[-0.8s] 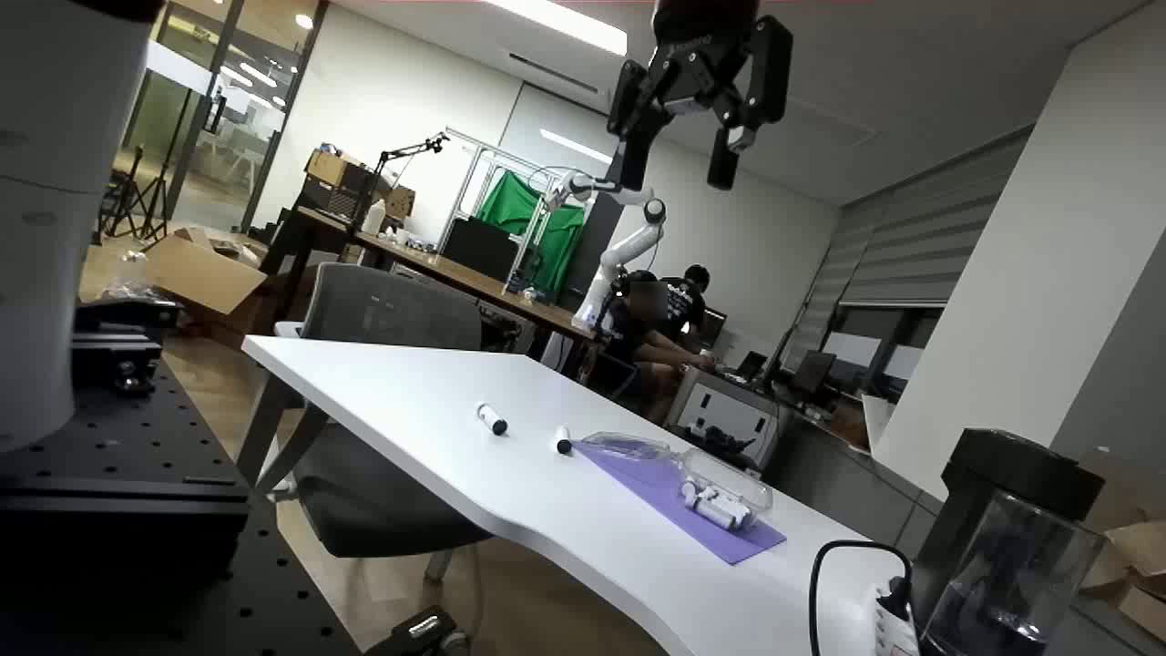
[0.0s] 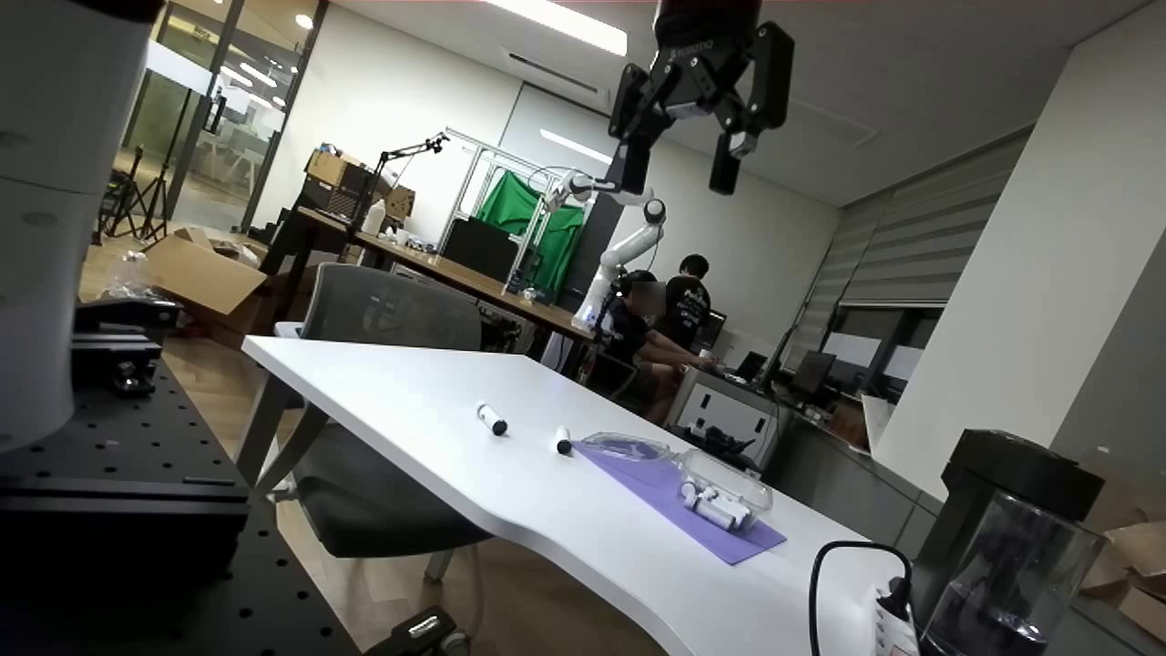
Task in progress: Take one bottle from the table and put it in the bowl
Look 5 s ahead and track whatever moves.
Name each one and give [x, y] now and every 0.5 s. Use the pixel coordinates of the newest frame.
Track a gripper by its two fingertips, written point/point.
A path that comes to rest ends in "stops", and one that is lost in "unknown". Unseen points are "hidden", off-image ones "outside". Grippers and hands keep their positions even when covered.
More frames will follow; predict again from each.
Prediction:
gripper: [722, 193]/[638, 193] [776, 302]/[693, 286] [791, 389]/[719, 366] [805, 419]/[739, 395] [808, 420]/[742, 396] [813, 424]/[747, 399] [808, 449]/[750, 421] [732, 447]/[686, 416] [667, 430]/[626, 399] [624, 437]/[582, 412] [607, 434]/[563, 414]

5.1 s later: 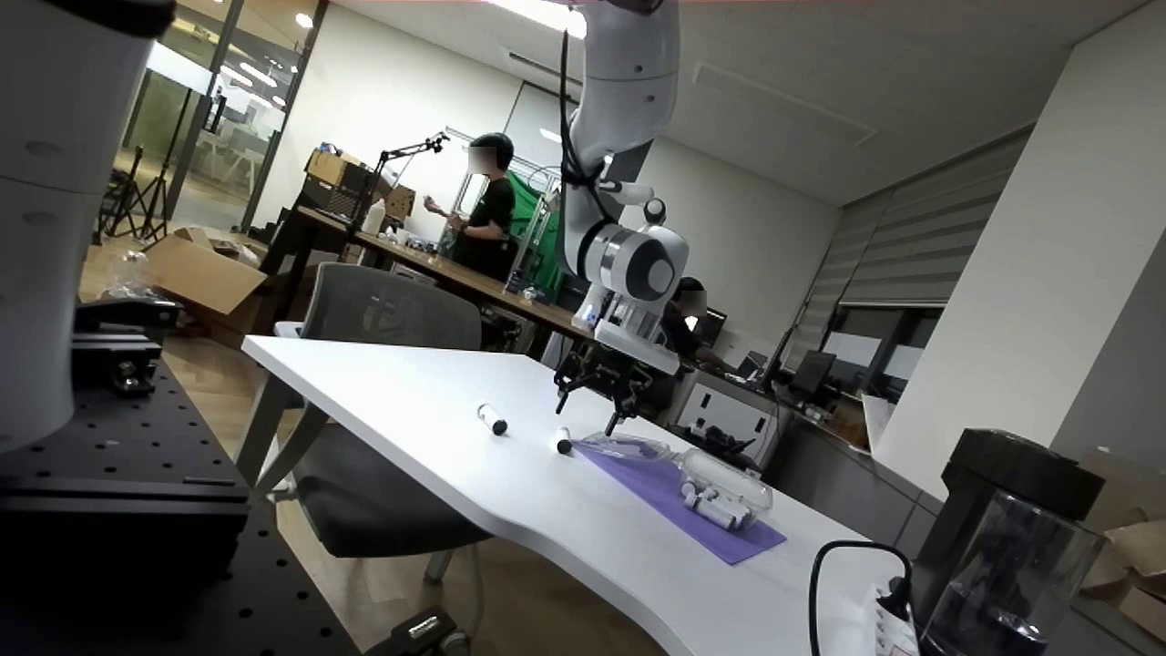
small white bottle with black cap: [563, 439] [563, 439] [563, 439] [563, 439] [563, 439] [562, 439] [559, 438] [574, 429] [633, 403] [709, 394] [727, 435]
gripper: [607, 432]/[562, 414] [599, 427]/[550, 409] [587, 427]/[539, 409] [587, 426]/[540, 407] [584, 433]/[537, 414] [579, 441]/[533, 422] [566, 437]/[545, 429] [571, 436]/[558, 431] [633, 393]/[621, 388] [730, 392]/[716, 387] [740, 436]/[726, 429]

